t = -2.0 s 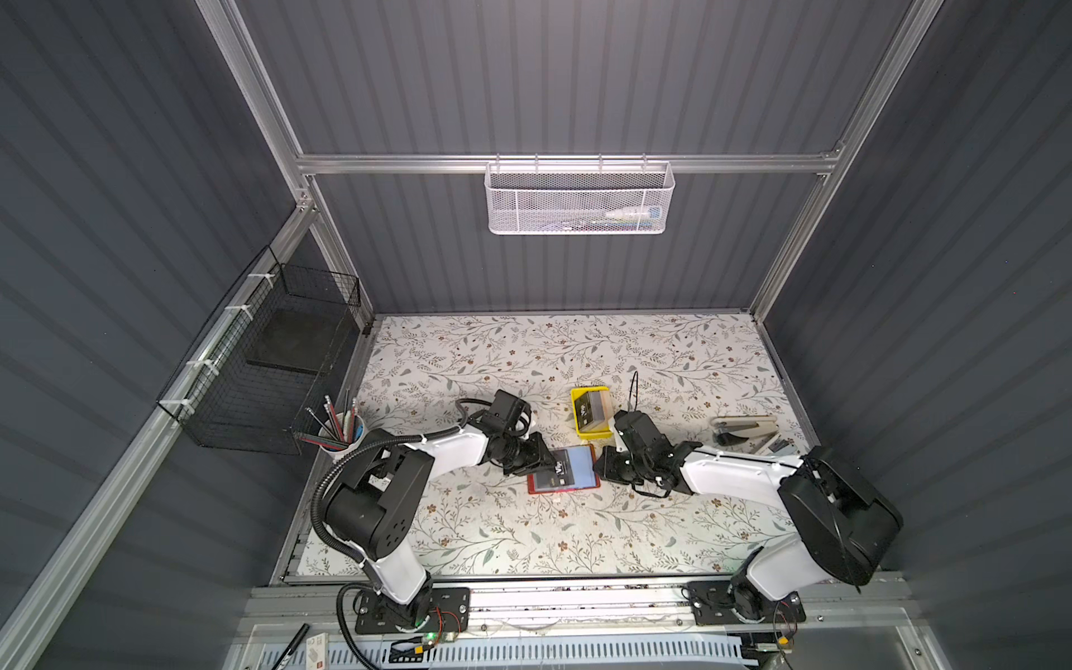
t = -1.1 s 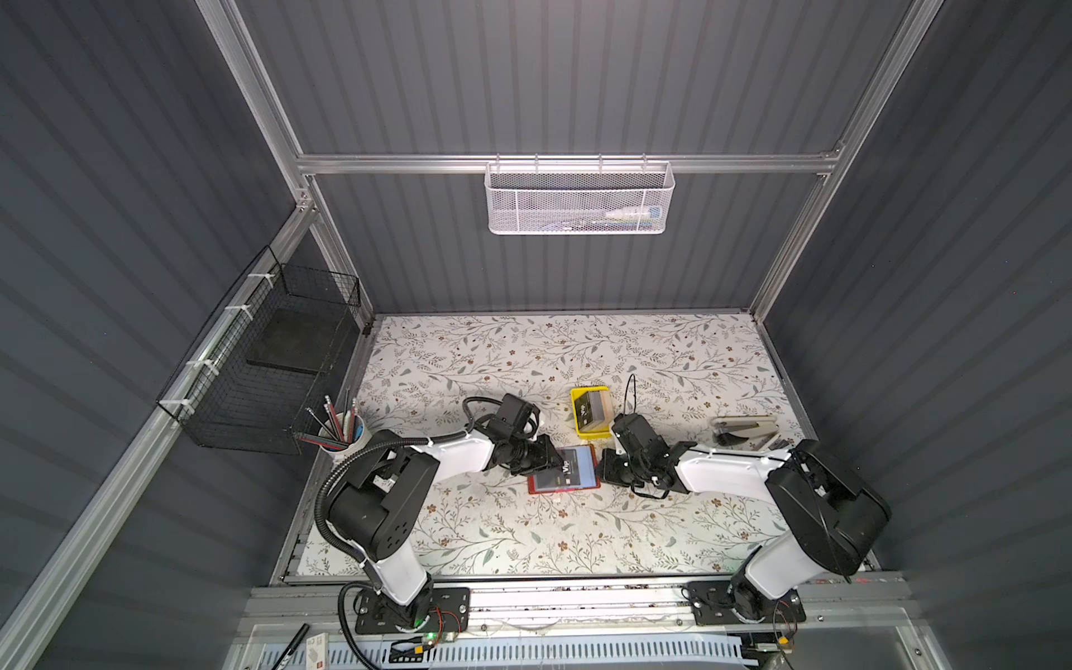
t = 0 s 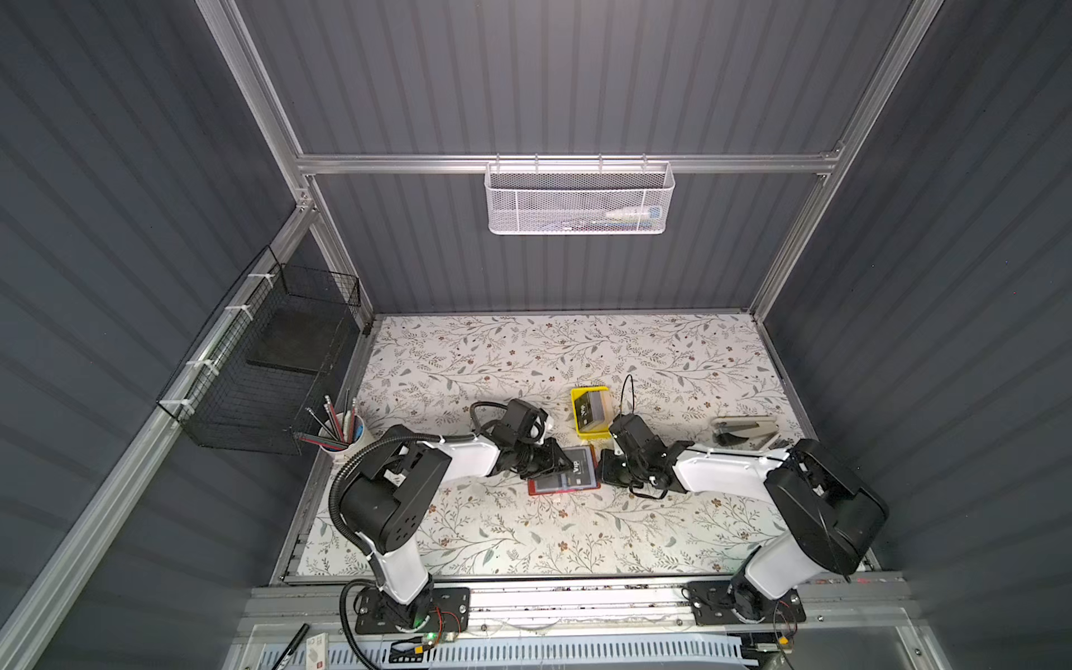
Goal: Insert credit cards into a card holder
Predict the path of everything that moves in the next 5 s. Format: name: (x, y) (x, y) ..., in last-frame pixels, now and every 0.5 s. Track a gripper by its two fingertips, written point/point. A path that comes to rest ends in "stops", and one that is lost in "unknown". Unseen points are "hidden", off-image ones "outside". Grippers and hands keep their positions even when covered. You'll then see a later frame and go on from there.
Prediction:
left gripper: (574, 462)/(571, 467) (559, 461)/(556, 467) (538, 464)/(534, 469) (545, 465)/(542, 470) (553, 465)/(550, 471) (573, 465)/(569, 470) (580, 466)/(576, 471) (583, 469)/(580, 474) (582, 468)/(578, 473) (577, 464)/(574, 469) (572, 464)/(570, 469)

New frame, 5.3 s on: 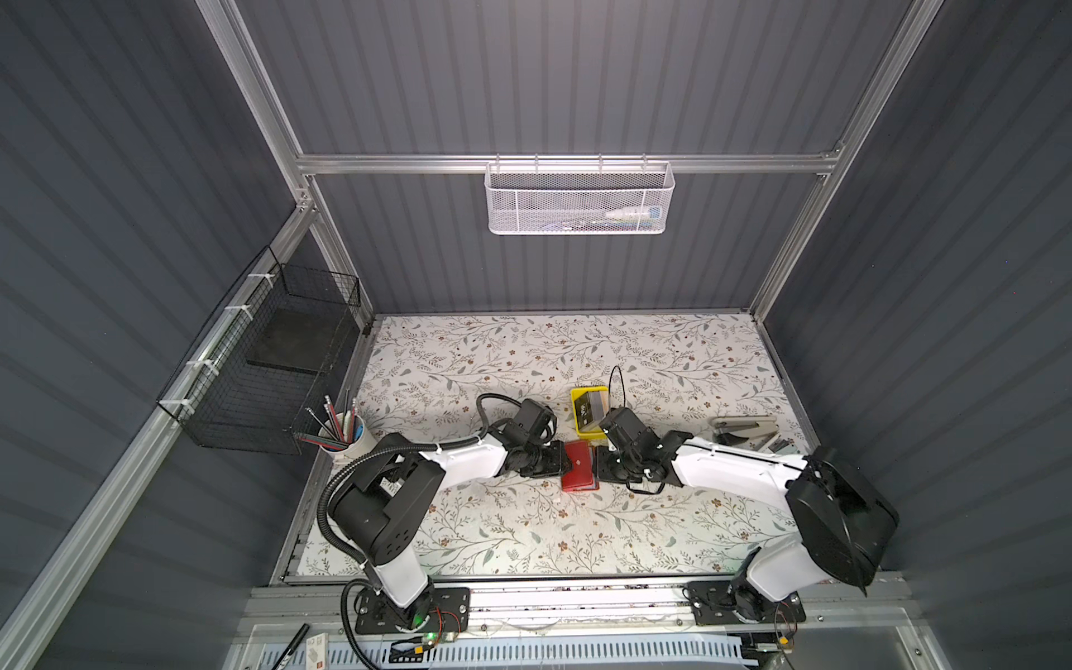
right gripper: (593, 471)/(593, 462) (616, 462)/(616, 455) (617, 459)/(617, 454) (615, 461)/(615, 456) (615, 462)/(615, 457) (609, 461)/(609, 455) (597, 461)/(597, 454) (590, 462)/(589, 455) stops

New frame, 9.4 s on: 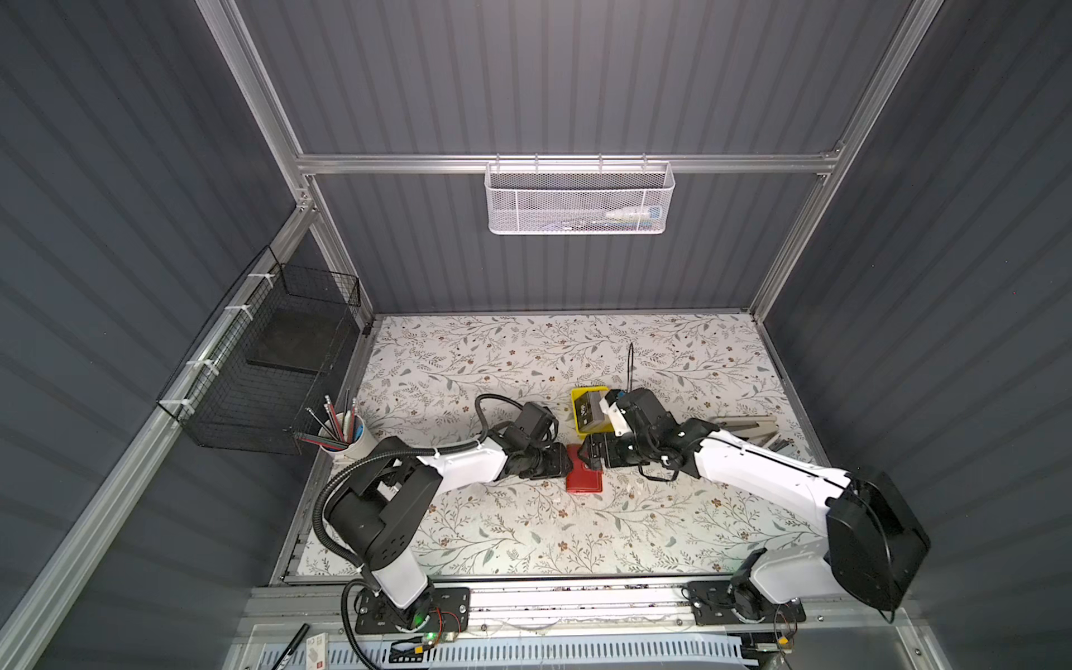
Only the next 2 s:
left gripper: (573, 464)/(569, 471) (518, 431)/(517, 446) (472, 406)/(474, 429) (464, 410)/(464, 435) (462, 412)/(464, 437)
right gripper: (590, 469)/(580, 451) (649, 446)/(647, 424) (697, 427)/(702, 401) stops

